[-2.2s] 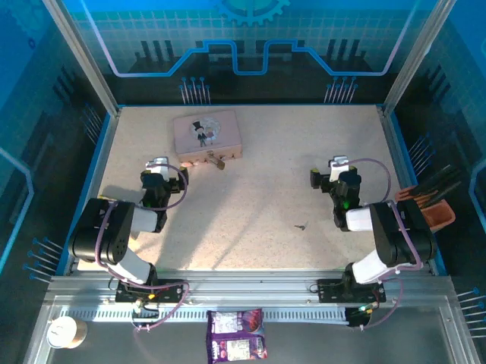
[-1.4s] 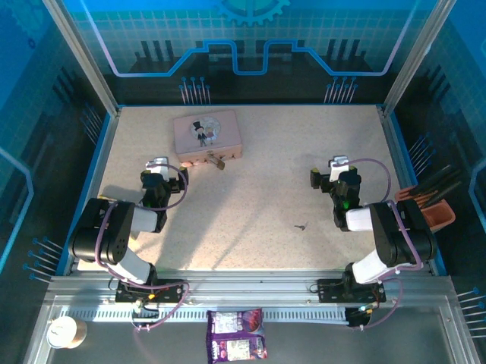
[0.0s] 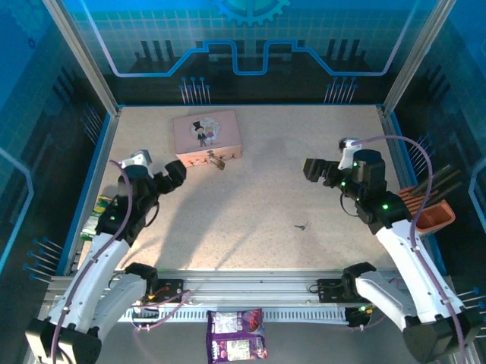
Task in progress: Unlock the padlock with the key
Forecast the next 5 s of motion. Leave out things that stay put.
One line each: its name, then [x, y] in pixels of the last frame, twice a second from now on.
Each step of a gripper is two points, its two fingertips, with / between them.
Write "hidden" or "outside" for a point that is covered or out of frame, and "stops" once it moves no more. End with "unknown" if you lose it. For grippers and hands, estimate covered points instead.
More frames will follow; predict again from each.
small metal key: [301, 227] hidden hidden hidden hidden hidden hidden [279, 212] [268, 191] [264, 184] [264, 186]
robot's left gripper: [156, 175]/[179, 164] [195, 209]/[219, 208] [193, 217]/[216, 218] [193, 218]/[216, 220] [194, 218]/[216, 220] [194, 218]/[216, 220] [200, 217]/[222, 215] [222, 212]/[239, 213] [246, 195]/[258, 208] [255, 183]/[260, 196] [263, 186]/[265, 196]
robot's right gripper: [309, 161]/[335, 163] [295, 210]/[318, 210] [297, 224]/[308, 225] [300, 226]/[306, 226] [302, 226]/[307, 227] [303, 226]/[304, 226] [294, 219]/[294, 219] [279, 210]/[279, 210] [269, 187]/[270, 187] [267, 180]/[267, 180] [265, 181]/[266, 182]

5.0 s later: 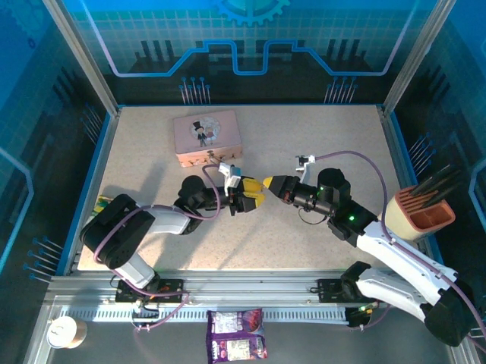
small metal key: [264, 186] [264, 187] [264, 187] [263, 186] hidden hidden hidden [260, 212] stops
robot's left gripper: [263, 186]/[265, 196] [264, 191]/[265, 198] [264, 193]/[264, 195] [262, 192]/[262, 193] [263, 176]/[264, 177] [249, 201]/[249, 201] [252, 210]/[252, 211] stops
robot's right gripper: [265, 181]/[266, 182] [266, 182]/[266, 183] [266, 183]/[266, 183] [268, 184]/[270, 185] [291, 191]/[304, 187] [275, 209]/[280, 198] [265, 219]/[267, 210] [265, 217]/[267, 208] [264, 217]/[266, 210] stops

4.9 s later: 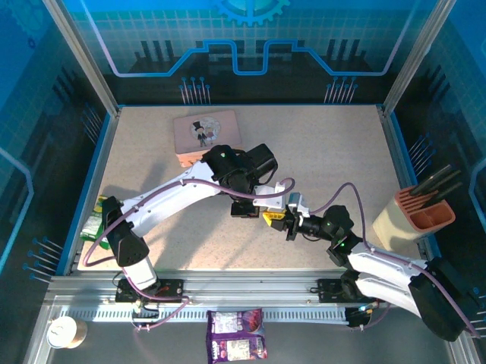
small metal key: [261, 212] [261, 208] [261, 199] [262, 194] [264, 191] [266, 189] [268, 185] [269, 182] [268, 181] [264, 178] [264, 185]
robot's left gripper: [254, 213]/[254, 213] [257, 203]/[257, 210] [255, 189]/[259, 198] [262, 186]/[265, 194] [265, 188]/[266, 194] [263, 183]/[266, 193] [259, 175]/[266, 187] [265, 178]/[270, 184] [267, 178]/[268, 179] [264, 175]/[264, 175] [263, 184]/[263, 184]
robot's right gripper: [265, 214]/[265, 212] [267, 210]/[267, 209] [263, 200]/[263, 199] [268, 194]/[268, 194] [268, 193]/[269, 193] [270, 191]/[270, 191] [273, 186]/[274, 185] [272, 183]/[272, 183] [271, 184]/[271, 184] [274, 184]/[278, 179] [270, 191]/[272, 185]

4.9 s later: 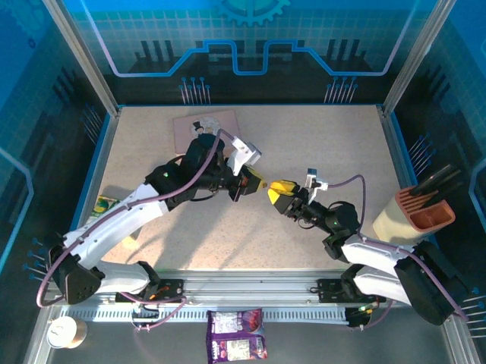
small metal key: [264, 184] [264, 190] [264, 190] [264, 190] [264, 190] [267, 189] [267, 188] [267, 187] [276, 186] [278, 192] [280, 194]
robot's left gripper: [263, 181]/[263, 181] [265, 187]/[265, 187] [267, 189]/[267, 189] [267, 189]/[267, 189] [267, 188]/[267, 189] [268, 186]/[268, 186] [268, 184]/[269, 184] [253, 168]/[268, 184] [203, 165]/[223, 162] [207, 173]/[226, 165] [212, 165]/[226, 157]
robot's right gripper: [270, 190]/[272, 184] [269, 194]/[269, 190] [267, 193]/[268, 191] [267, 194]/[268, 191] [267, 194]/[268, 191] [269, 192]/[269, 190] [269, 191]/[269, 191] [269, 189]/[269, 188] [280, 189]/[281, 189] [282, 196]/[283, 196] [283, 198]/[284, 198]

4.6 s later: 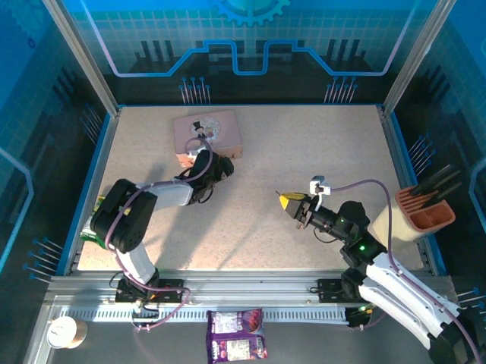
small metal key: [279, 193] [281, 195] [283, 196] [285, 197] [282, 204] [275, 214] [272, 220] [271, 221] [270, 223] [269, 225] [267, 225]
pink tin box: [208, 138] [208, 139] [208, 141] [207, 142] [213, 155] [234, 166] [241, 172] stops
robot's left gripper: [209, 172]/[227, 164] [213, 164]/[225, 157] [214, 160]/[218, 157] [218, 165]/[219, 164] [229, 180]/[230, 179] [248, 195]/[249, 195] [235, 209]/[245, 210] [237, 208]/[248, 208] [242, 207]/[249, 208] [246, 207]/[248, 207] [248, 209]/[250, 209]
robot's right gripper: [283, 196]/[283, 196] [284, 198]/[284, 198] [286, 197]/[287, 197] [288, 199]/[288, 199] [286, 205]/[286, 205] [280, 216]/[280, 216] [275, 222]/[276, 222] [276, 222]/[276, 222] [274, 225]/[274, 225] [272, 228]/[273, 228] [270, 226]/[270, 226]

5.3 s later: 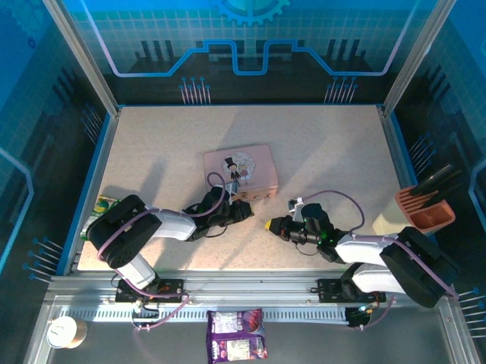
robot's right gripper: [267, 225]/[268, 225] [264, 223]/[264, 223] [262, 224]/[263, 224] [261, 220]/[262, 220] [261, 216]/[261, 217] [263, 222]/[263, 222] [262, 220]/[262, 220] stops

